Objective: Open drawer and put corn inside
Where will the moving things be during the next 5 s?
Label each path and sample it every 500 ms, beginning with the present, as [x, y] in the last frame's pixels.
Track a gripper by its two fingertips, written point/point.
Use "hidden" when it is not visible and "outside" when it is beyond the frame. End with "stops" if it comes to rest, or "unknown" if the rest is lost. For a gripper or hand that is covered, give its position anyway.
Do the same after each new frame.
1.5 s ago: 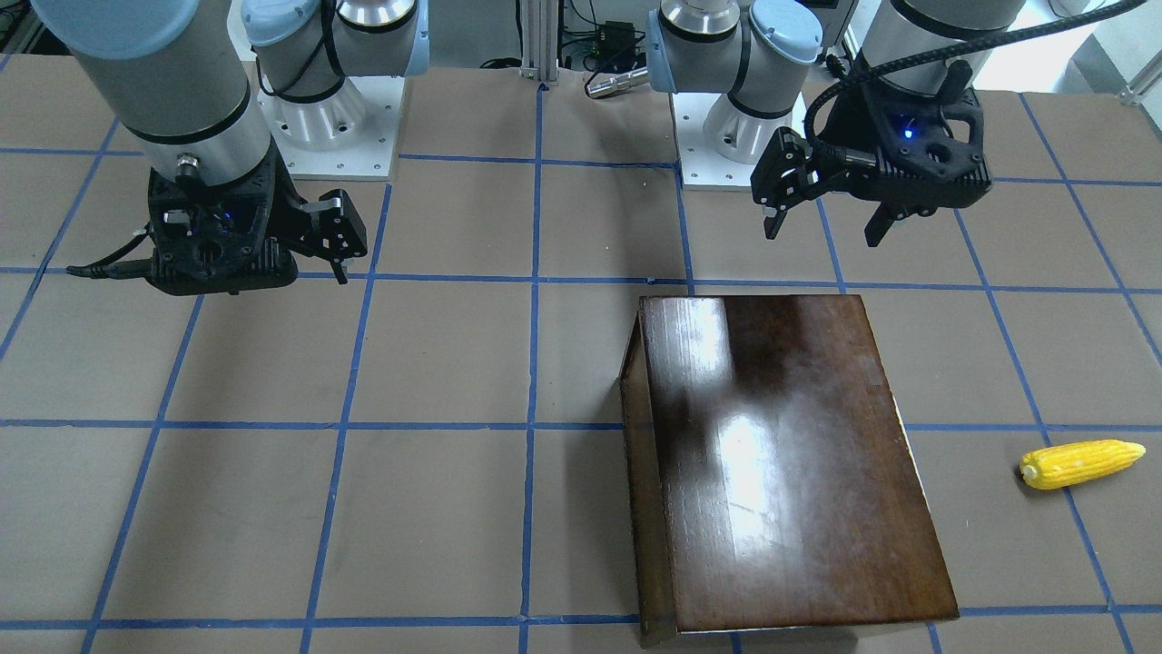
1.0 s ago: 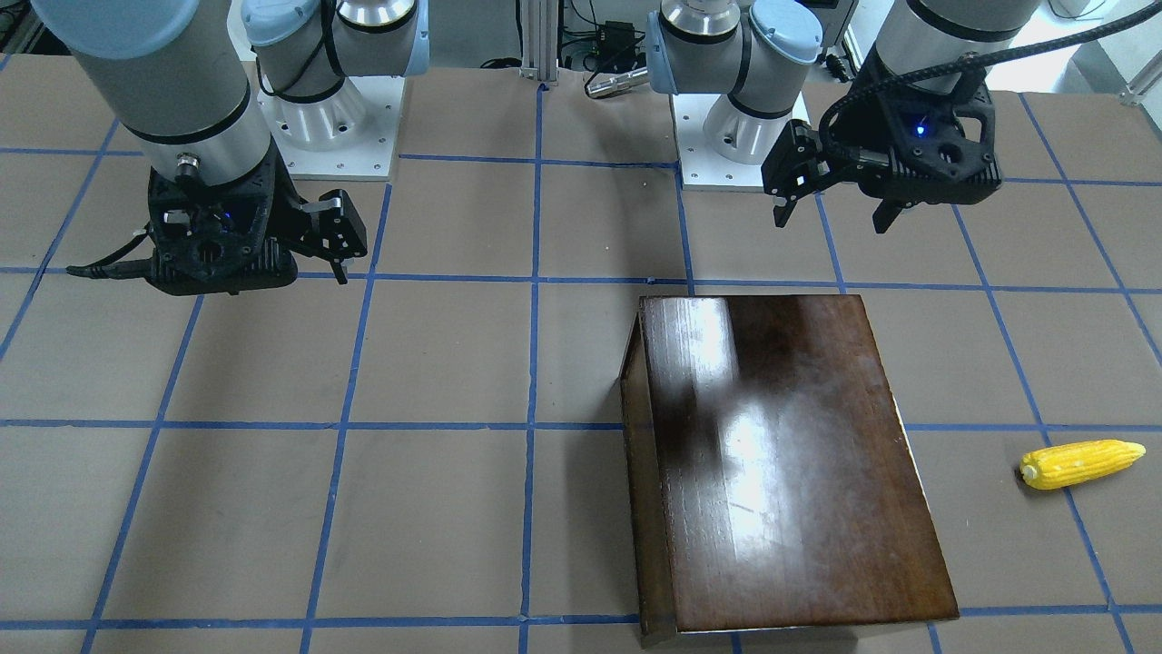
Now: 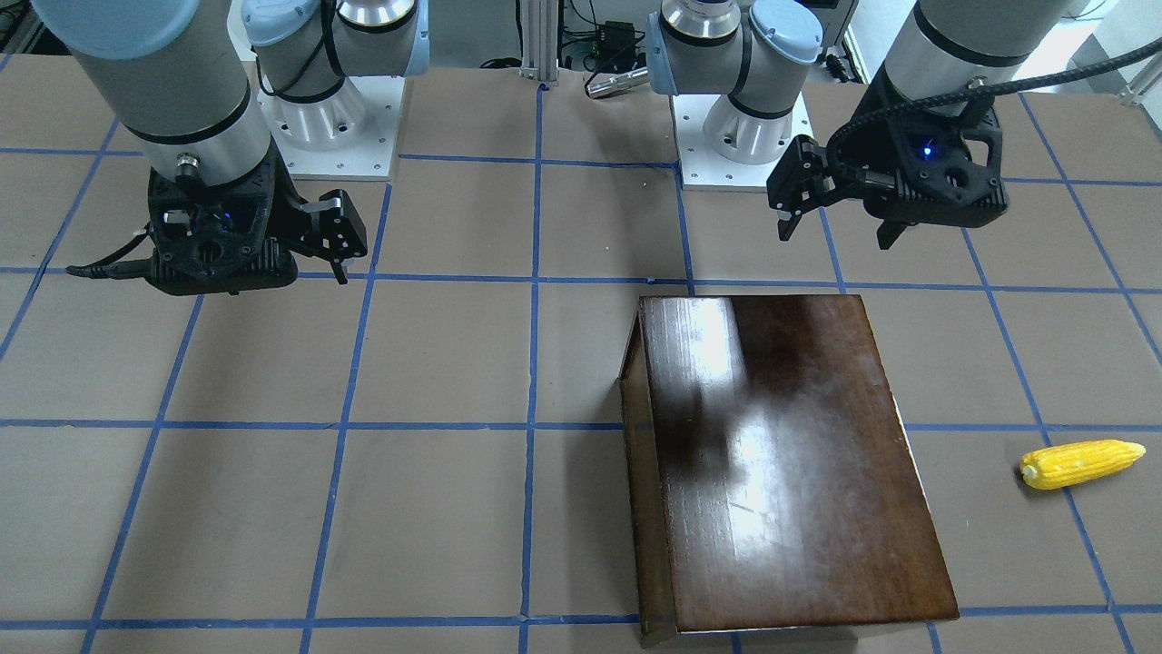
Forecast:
robot's left gripper: [874, 243]/[784, 235] [932, 302]/[841, 291] [1029, 374]/[950, 363] [1027, 422]/[963, 405] [981, 446]/[925, 427] [955, 453]/[904, 436] [947, 460]/[898, 443] [937, 457]/[888, 442] [932, 458]/[884, 444] [943, 460]/[894, 447] [966, 462]/[917, 451]

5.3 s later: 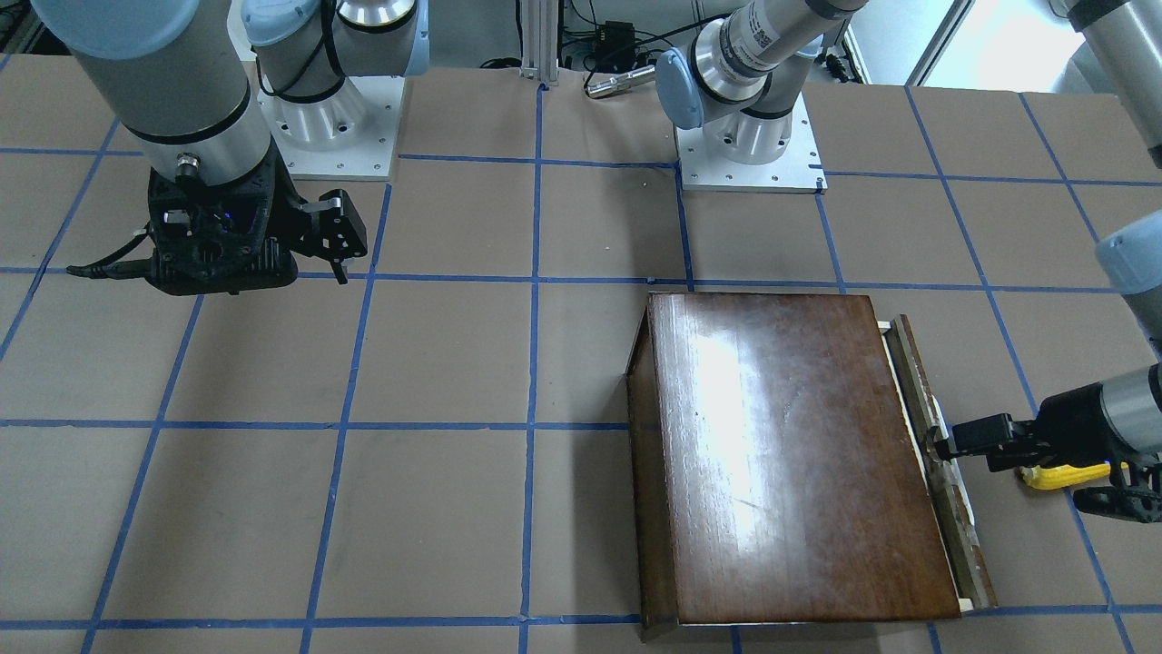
pale wooden drawer with dark front: [908, 460] [926, 460] [945, 461] [960, 461] [964, 461] stops
robot's left gripper: [983, 464]/[933, 454] [1009, 461]/[960, 453] [1031, 454]/[981, 449] [1047, 449]/[998, 444] [1060, 445]/[1011, 442] [1103, 441]/[1048, 435] [1139, 440]/[1072, 420] [1140, 460]/[1074, 419] [1131, 494]/[1079, 436] [1111, 499]/[1076, 437] [1081, 481]/[1054, 420]

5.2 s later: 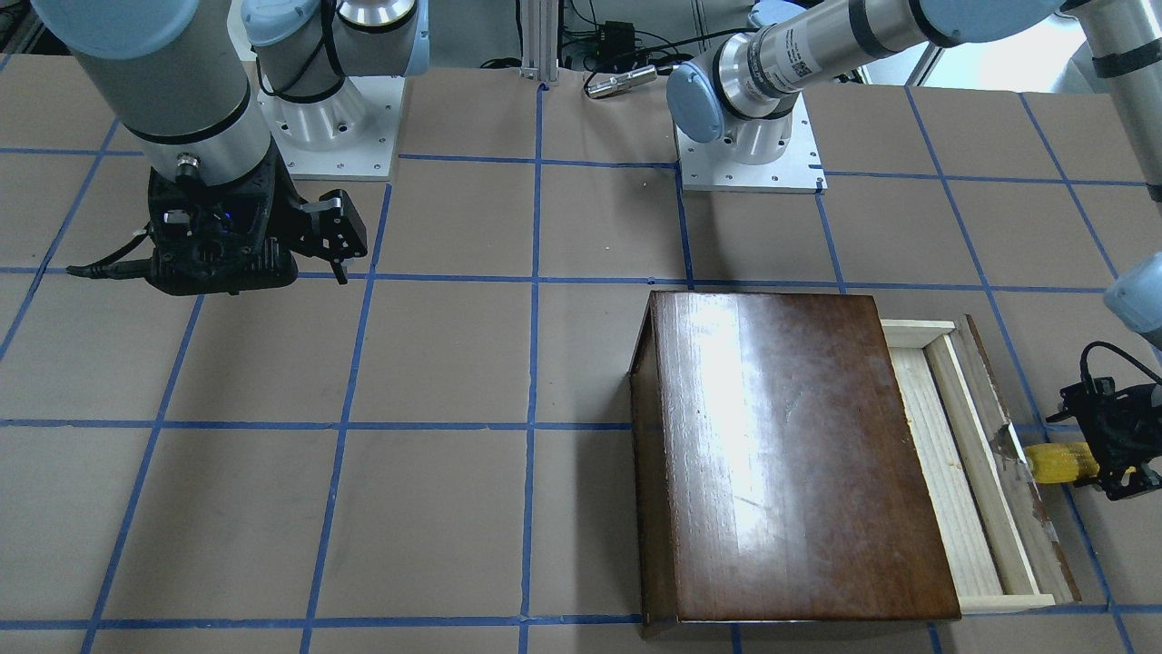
yellow corn cob: [1080, 463] [1082, 466] [1086, 468] [1114, 465] [1141, 463] [1127, 450] [1075, 437] [1013, 430] [957, 424] [954, 431] [952, 439]
robot's left gripper: [1077, 482]/[1051, 422] [1075, 486]/[1057, 444] [1077, 480]/[1069, 460] [1094, 478]/[1085, 459] [1154, 472]/[1138, 453] [1139, 447]/[1117, 431] [1067, 432]/[1041, 424] [1001, 436]/[977, 436] [958, 436]/[937, 437] [963, 437]/[942, 436] [980, 438]/[940, 435]

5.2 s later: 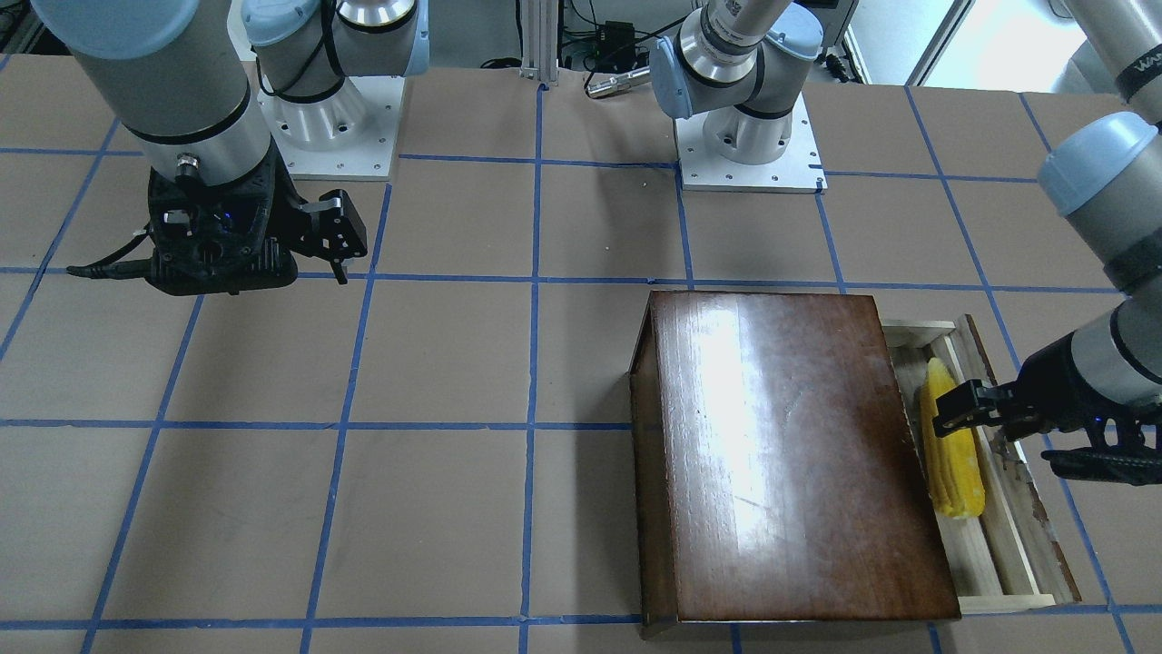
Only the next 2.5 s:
robot's left gripper: [997, 434]/[937, 430] [1023, 401]/[948, 396] [997, 331]/[910, 325] [880, 286]/[785, 276] [854, 265]/[763, 254] [849, 264]/[758, 253]

